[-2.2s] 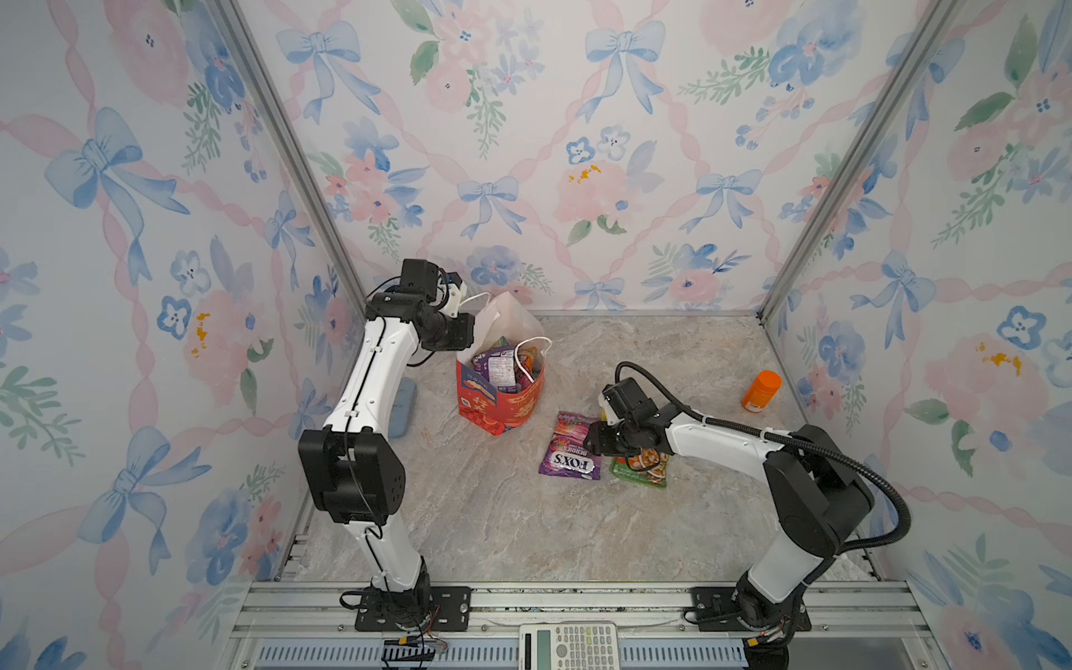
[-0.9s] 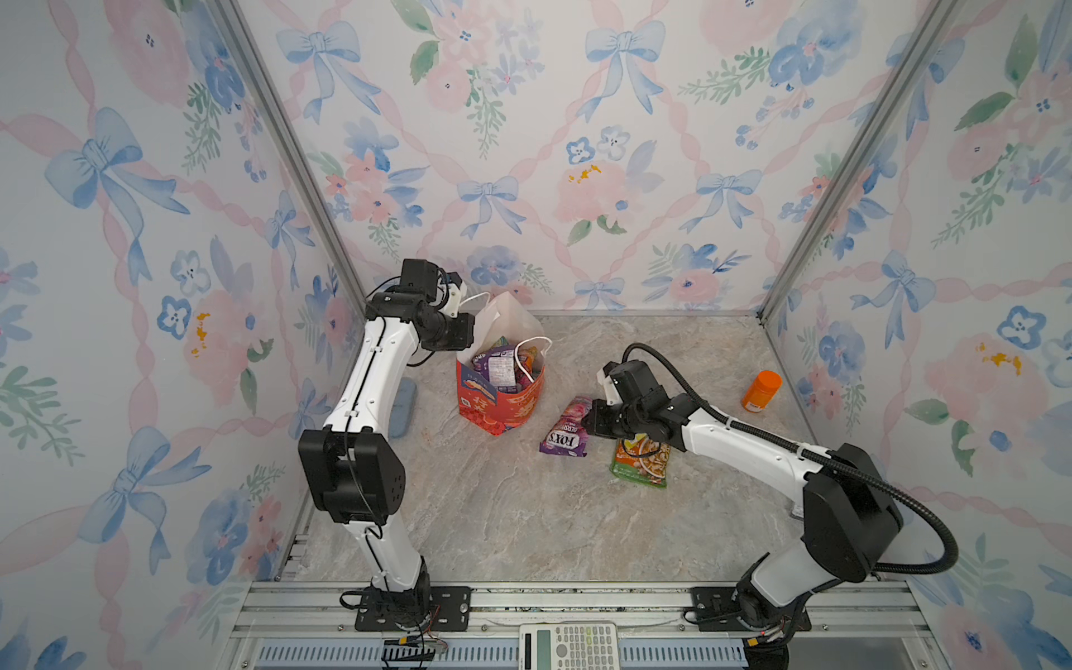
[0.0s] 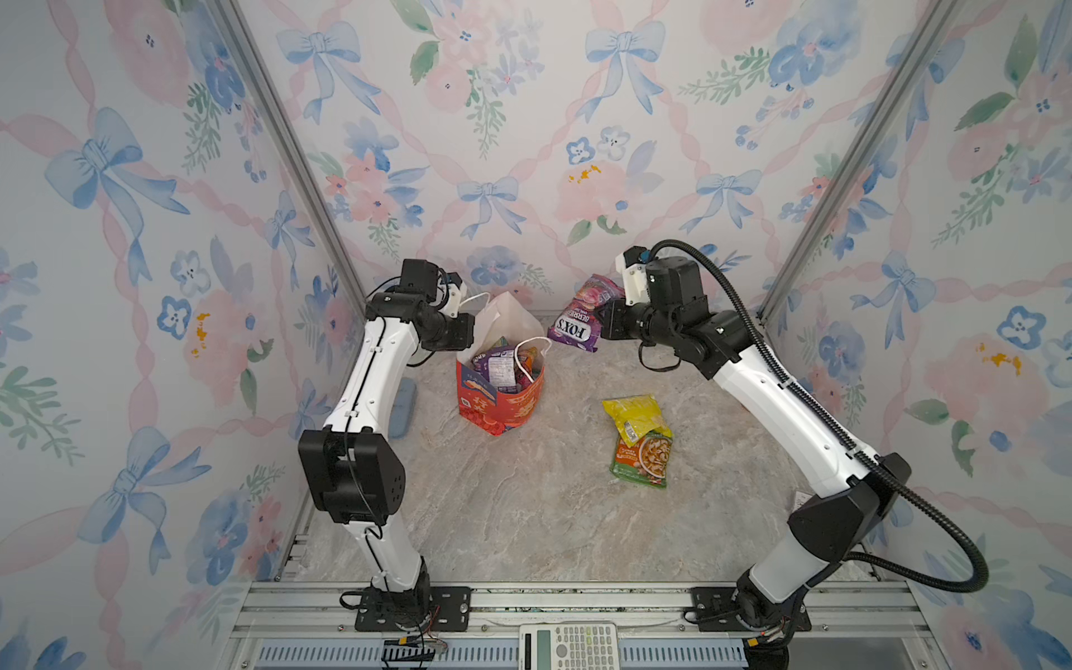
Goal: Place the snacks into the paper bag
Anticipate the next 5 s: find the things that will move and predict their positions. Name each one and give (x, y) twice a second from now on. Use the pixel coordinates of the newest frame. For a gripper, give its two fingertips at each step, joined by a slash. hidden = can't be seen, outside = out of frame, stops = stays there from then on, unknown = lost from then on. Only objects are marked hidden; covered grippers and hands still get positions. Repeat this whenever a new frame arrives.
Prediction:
purple Fox's candy bag: (585, 313) (540, 299) (510, 323) (496, 346) (491, 355) stops
robot's right gripper: (595, 312)/(596, 312) (559, 273)/(560, 273) (515, 316)/(516, 315) (508, 336)/(509, 335) (491, 346)/(506, 342) (504, 328)/(519, 323) (495, 351)/(505, 346) (495, 355)/(509, 350) (525, 309)/(557, 298) (618, 376)/(654, 384) (639, 412)/(670, 434)

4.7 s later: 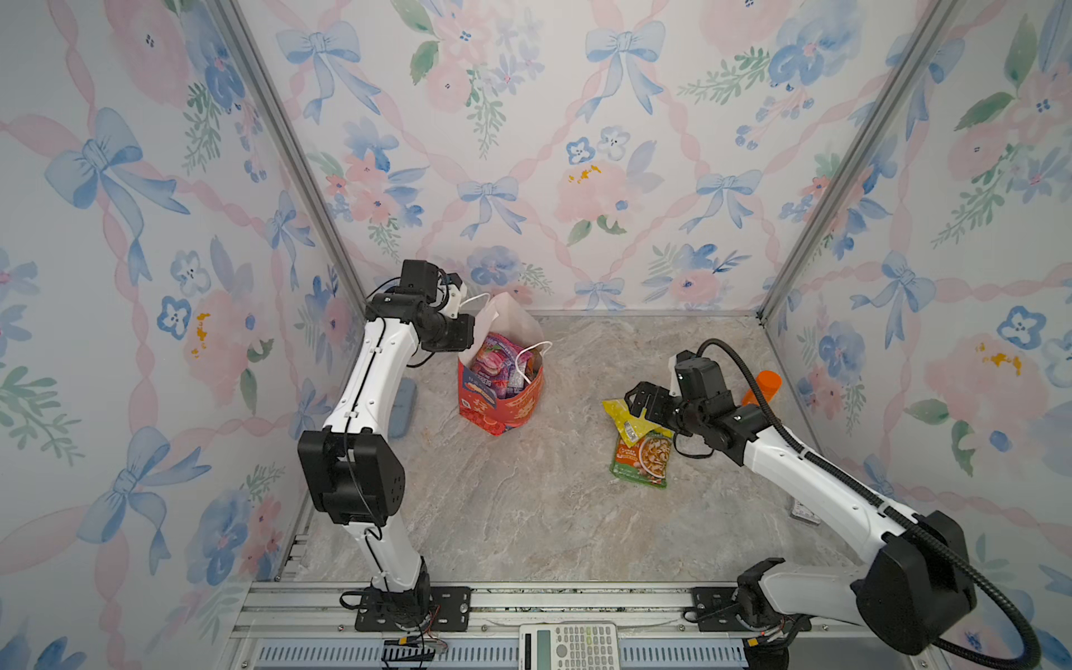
yellow snack bag: (635, 419) (635, 419) (635, 417) (630, 407) (609, 360) (572, 320) (516, 309) (505, 341) (498, 339) stops
robot's right gripper: (627, 396)/(662, 410) (644, 419)/(673, 443) (639, 420)/(655, 437) (638, 412)/(641, 415) (612, 359)/(614, 359) (582, 294)/(585, 294) (517, 298)/(519, 297) (507, 333)/(510, 333) (492, 333)/(520, 329) (517, 304)/(547, 296) (498, 316)/(516, 309)

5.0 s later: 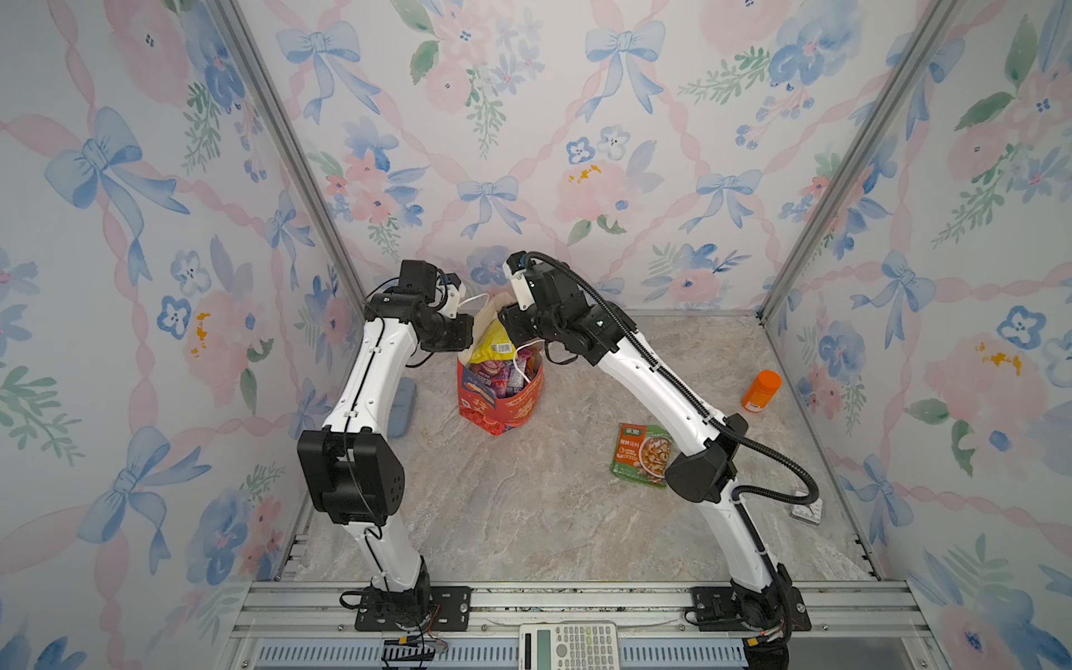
green and orange food packet: (641, 454) (641, 454) (641, 454) (641, 454) (641, 454) (641, 454) (640, 453) (635, 448) (632, 390) (595, 298) (536, 275)
robot's right gripper: (498, 316)/(516, 309) (497, 351)/(512, 344) (493, 351)/(513, 343) (527, 292)/(562, 280) (635, 411)/(666, 416) (650, 446)/(676, 457) (649, 451)/(663, 458) (651, 447)/(652, 447) (642, 385)/(642, 385) (608, 297)/(609, 297) (549, 271)/(550, 271)

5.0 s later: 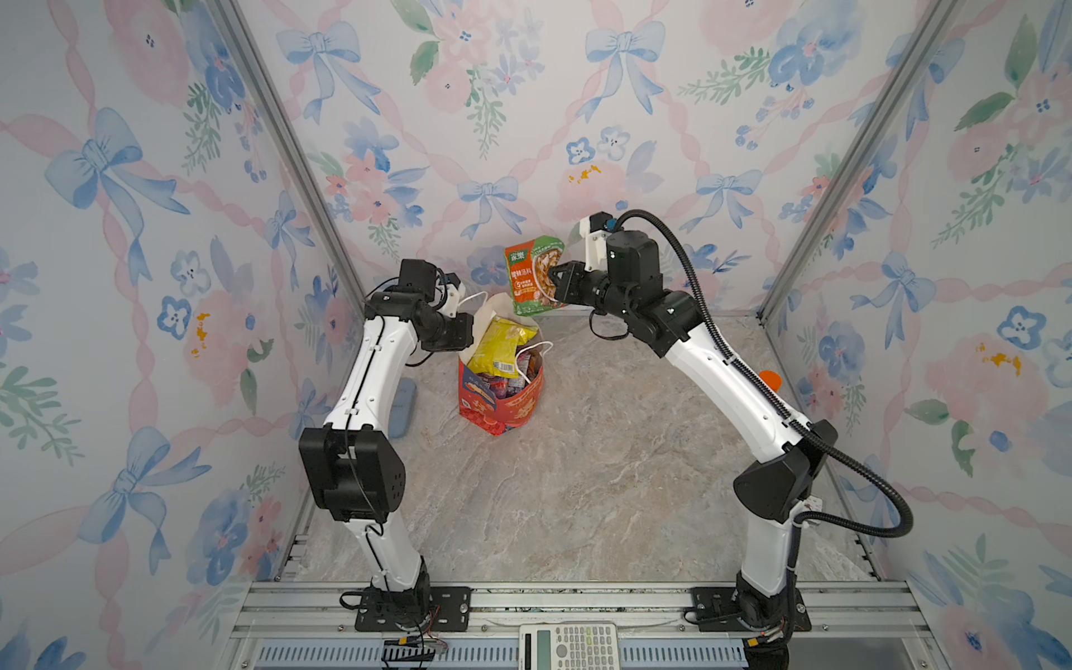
green and orange food packet: (536, 275) (504, 305) (499, 335) (491, 362) stops
robot's left gripper: (472, 341)/(473, 341) (471, 341)/(472, 340) (471, 341)/(471, 341) (470, 341)/(471, 341) (470, 341)/(471, 341) (470, 341)/(471, 341) (469, 340)/(470, 340) (466, 342)/(473, 341) (454, 344)/(486, 341) (448, 342)/(487, 340) (408, 351)/(456, 352)
robot's right gripper: (549, 271)/(550, 271) (514, 300)/(516, 300) (511, 328)/(518, 329) (506, 303)/(528, 298) (479, 347)/(490, 340) (486, 354)/(495, 349) (491, 356)/(500, 351) (483, 332)/(509, 320) (498, 316)/(540, 297) (540, 310)/(582, 296) (636, 344)/(678, 339)

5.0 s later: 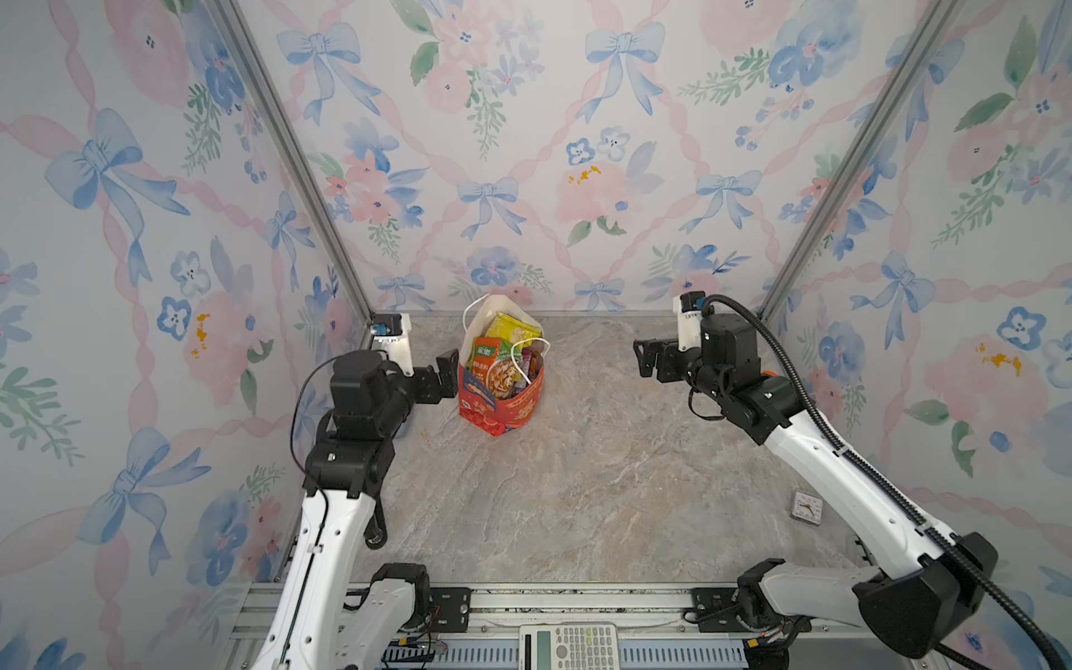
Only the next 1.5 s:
robot's left gripper: (408, 351)/(456, 352) (395, 411)/(438, 400) (397, 427)/(440, 419) (409, 414)/(451, 411)
robot's right gripper: (636, 344)/(678, 339) (689, 400)/(735, 399) (686, 416)/(729, 415) (689, 411)/(732, 412)

